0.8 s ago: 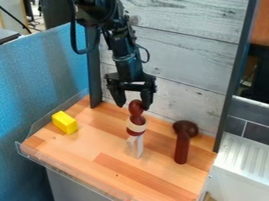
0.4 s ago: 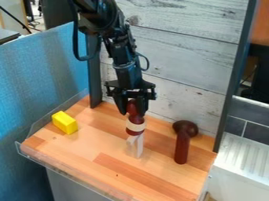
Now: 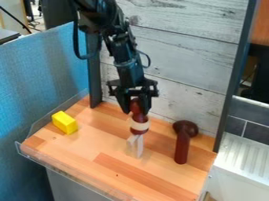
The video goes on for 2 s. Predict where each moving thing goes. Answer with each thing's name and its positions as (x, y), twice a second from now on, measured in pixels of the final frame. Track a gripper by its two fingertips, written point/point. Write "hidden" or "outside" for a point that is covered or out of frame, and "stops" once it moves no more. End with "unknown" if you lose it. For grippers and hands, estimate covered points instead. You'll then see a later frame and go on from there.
dark red wooden pawn with cream band: (139, 118) (126, 74) (111, 89) (111, 98) (111, 106)
black robot gripper: (127, 113)/(145, 115) (113, 70)/(131, 68) (100, 85)/(117, 84) (100, 93)/(116, 93) (100, 101)/(116, 102)

